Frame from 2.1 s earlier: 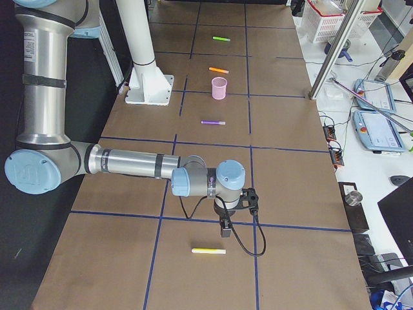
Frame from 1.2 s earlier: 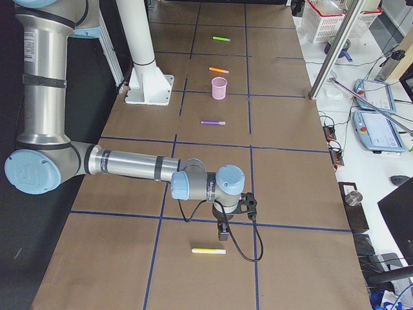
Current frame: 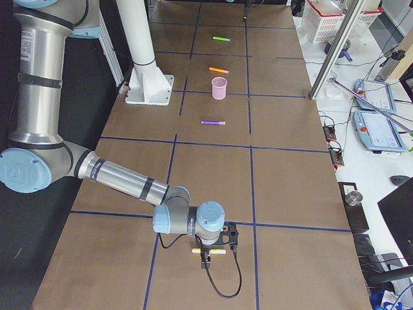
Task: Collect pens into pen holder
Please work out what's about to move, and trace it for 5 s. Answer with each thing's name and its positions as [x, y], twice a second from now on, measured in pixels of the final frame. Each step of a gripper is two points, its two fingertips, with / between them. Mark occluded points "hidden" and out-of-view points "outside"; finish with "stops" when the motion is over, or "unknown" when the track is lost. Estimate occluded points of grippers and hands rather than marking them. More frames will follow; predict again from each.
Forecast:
robot's left gripper: [245, 18]/[243, 23] [242, 25]/[239, 30] [234, 31]/[230, 36] [231, 35]/[227, 41] [230, 36]/[226, 42] [228, 37]/[225, 42] [228, 39]/[225, 43] [227, 40]/[226, 42] [227, 41]/[226, 42] [229, 41]/[228, 42] [231, 41]/[230, 42]
robot's right gripper: [204, 238]/[205, 262] [200, 242]/[200, 266] [200, 242]/[200, 266] [198, 244]/[198, 267] [195, 248]/[194, 272] [195, 249]/[194, 273] [195, 249]/[194, 273] [195, 249]/[195, 273] [195, 249]/[195, 273] [195, 249]/[194, 273] [200, 245]/[200, 268]

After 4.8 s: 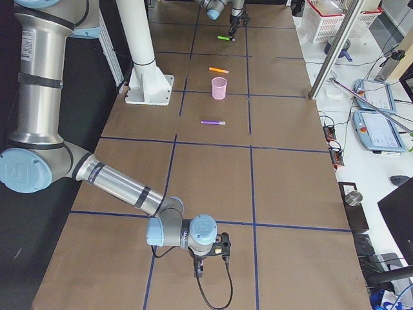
green pen: [226, 39] [226, 38] [229, 39] [236, 40] [243, 42] [244, 43] [238, 52] [233, 61] [228, 69] [227, 72] [225, 76]
robot's left gripper: [231, 41]/[230, 42] [232, 41]/[231, 42] [232, 41]/[231, 42] [240, 43]/[239, 44] [250, 43]/[249, 44] [252, 43]/[251, 44] [247, 54]/[246, 54] [242, 60]/[241, 60] [232, 68]/[231, 68] [235, 66]/[233, 67] [235, 70]/[234, 70]
robot's right gripper: [197, 247]/[197, 270] [206, 241]/[206, 264] [210, 240]/[210, 262] [208, 240]/[209, 262] [209, 240]/[209, 262] [209, 239]/[211, 261] [211, 237]/[212, 259] stops

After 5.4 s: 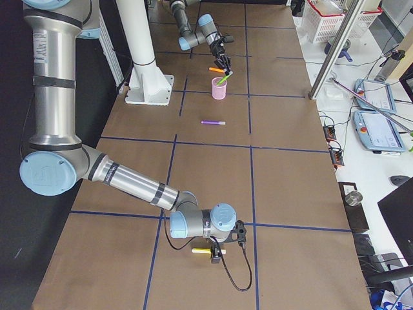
yellow pen: [208, 251] [208, 251] [208, 251] [208, 251] [208, 251] [209, 249] [211, 246] [213, 243] [222, 226] [233, 203] [241, 177]
robot's left gripper: [230, 76]/[228, 76] [228, 76]/[226, 77] [232, 70]/[224, 72] [240, 61]/[233, 65] [244, 54]/[239, 58] [245, 46]/[242, 51] [244, 46]/[242, 50] [242, 46]/[240, 51] [236, 51]/[232, 56] [228, 61]/[222, 67] [226, 64]/[220, 70]
robot's right gripper: [211, 235]/[213, 257] [211, 235]/[213, 257] [211, 235]/[213, 257] [211, 236]/[212, 258] [209, 240]/[210, 257] [209, 244]/[209, 253] [212, 244]/[212, 248] [215, 241]/[215, 246] [224, 229]/[225, 233] [236, 207]/[237, 211] [244, 175]/[245, 179]

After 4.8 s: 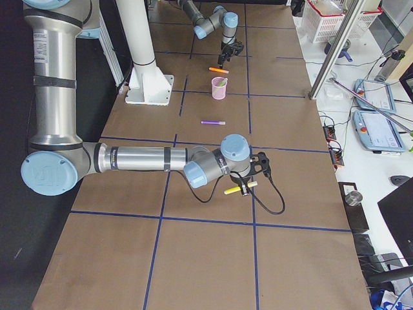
yellow pen: [241, 188] [242, 154] [244, 118] [247, 82] [242, 73] [237, 67] [233, 69] [230, 72] [228, 76] [224, 80] [221, 84]
robot's right gripper: [243, 186]/[244, 190] [244, 152]/[245, 156] [249, 116]/[249, 120] [249, 80]/[250, 83] [239, 65]/[240, 68] [237, 65]/[238, 67] [235, 63]/[235, 65] [231, 66]/[231, 69] [230, 73]/[231, 75] [228, 74]/[229, 77] [225, 66]/[228, 77]

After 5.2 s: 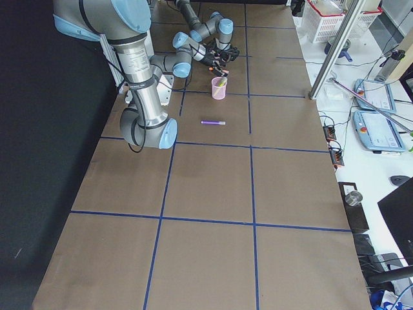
orange pen: [219, 70] [219, 70] [219, 70] hidden hidden [239, 52] [239, 50] [240, 48] [239, 50] [234, 56] [230, 62]
robot's left gripper: [223, 68]/[217, 75] [222, 69]/[217, 75] [220, 72]/[219, 74] [221, 72]/[219, 73] [229, 65]/[228, 67] [239, 55]/[238, 56] [246, 48]/[245, 48] [248, 45]/[248, 45] [242, 49]/[241, 49] [235, 56]/[234, 56] [230, 63]/[229, 63]
robot's right gripper: [225, 65]/[227, 76] [227, 70]/[229, 81] [229, 71]/[231, 82] [231, 72]/[232, 83] [228, 85]/[229, 96] [220, 102]/[221, 113] [217, 111]/[217, 122] [215, 114]/[215, 125] stops

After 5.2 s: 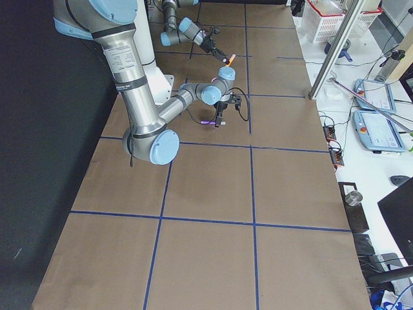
robot's left gripper: [230, 65]/[229, 65] [224, 71]/[223, 72] [222, 75]/[222, 76] [222, 74]/[221, 76] [224, 62]/[219, 66] [237, 57]/[232, 62] [247, 46]/[243, 51] [251, 36]/[248, 41] [253, 31]/[250, 36] [254, 21]/[252, 26] [250, 13]/[247, 17]

